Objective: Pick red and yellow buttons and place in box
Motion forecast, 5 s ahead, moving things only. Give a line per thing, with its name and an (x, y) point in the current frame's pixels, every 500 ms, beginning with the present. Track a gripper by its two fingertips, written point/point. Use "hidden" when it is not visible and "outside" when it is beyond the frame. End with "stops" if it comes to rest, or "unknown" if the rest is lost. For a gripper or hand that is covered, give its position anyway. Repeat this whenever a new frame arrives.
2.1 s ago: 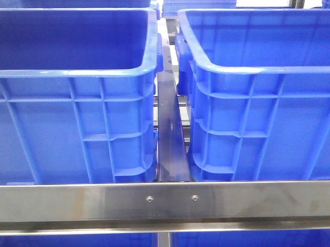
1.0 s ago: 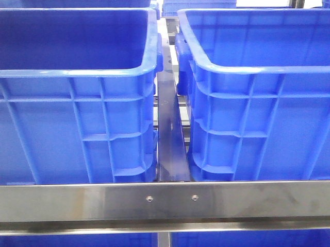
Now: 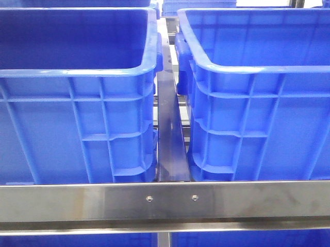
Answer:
yellow push button: hidden hidden hidden (9, 66) (46, 28) (114, 21) (148, 19) (152, 15) (157, 14) (179, 9) (202, 4)
left gripper: outside outside (0, 101)/(8, 99) (1, 78)/(11, 74) (46, 36)/(44, 26) (115, 30)/(109, 19) (149, 28)/(142, 17) (153, 25)/(146, 14) (153, 25)/(146, 14) outside outside

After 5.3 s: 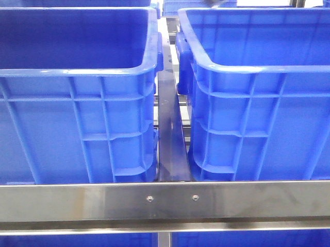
yellow push button: (216, 1) (263, 15) (259, 43) hidden hidden (259, 71) stops
right gripper: outside (272, 4)/(281, 9) (254, 30)/(266, 35) (249, 50)/(261, 55) (249, 58)/(262, 63) (251, 37)/(270, 39) (275, 11)/(291, 6) outside outside outside outside

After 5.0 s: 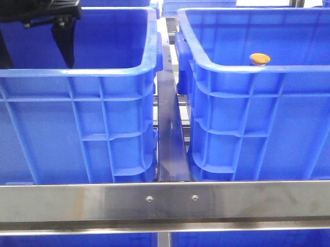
red push button: hidden hidden hidden (101, 26) (134, 11) (157, 1) (159, 1) (159, 1) (159, 1) (218, 3) (316, 8)
left gripper: (11, 72)/(71, 68) (28, 101)/(72, 97) (39, 111)/(65, 108) (81, 67)/(90, 58) outside outside outside outside outside outside outside

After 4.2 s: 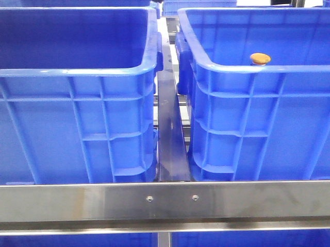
red push button: (159, 1) (257, 5) (315, 17) (312, 40) (311, 55) hidden hidden hidden hidden hidden hidden
right gripper: outside outside outside outside (298, 47)/(320, 52) (291, 55)/(322, 61) (300, 42)/(328, 46) outside outside outside outside

